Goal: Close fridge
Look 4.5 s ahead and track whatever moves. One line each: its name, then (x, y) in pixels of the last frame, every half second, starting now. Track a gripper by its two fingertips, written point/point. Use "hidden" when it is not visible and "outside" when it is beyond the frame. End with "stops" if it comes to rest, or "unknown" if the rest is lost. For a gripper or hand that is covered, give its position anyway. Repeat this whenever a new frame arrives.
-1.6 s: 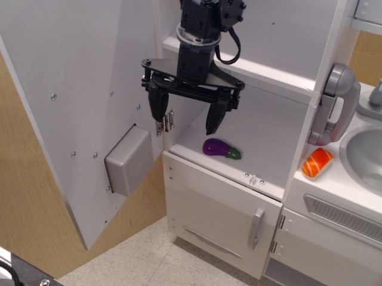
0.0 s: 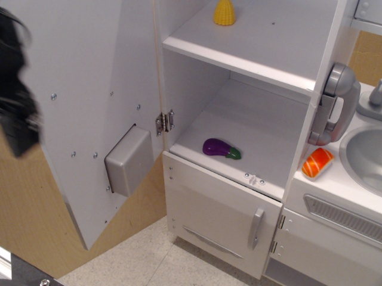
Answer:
white upper fridge door: (93, 95) (93, 95) (93, 95) (105, 98) (141, 99) (182, 101) (214, 99) (231, 91) (239, 85) (240, 85)
black two-finger gripper: outside outside outside (8, 61)/(51, 70) (52, 68)/(97, 76) (107, 76)/(153, 84) (153, 73)/(199, 80) (180, 54)/(225, 59) (189, 38)/(232, 42) (171, 56)/(215, 63)

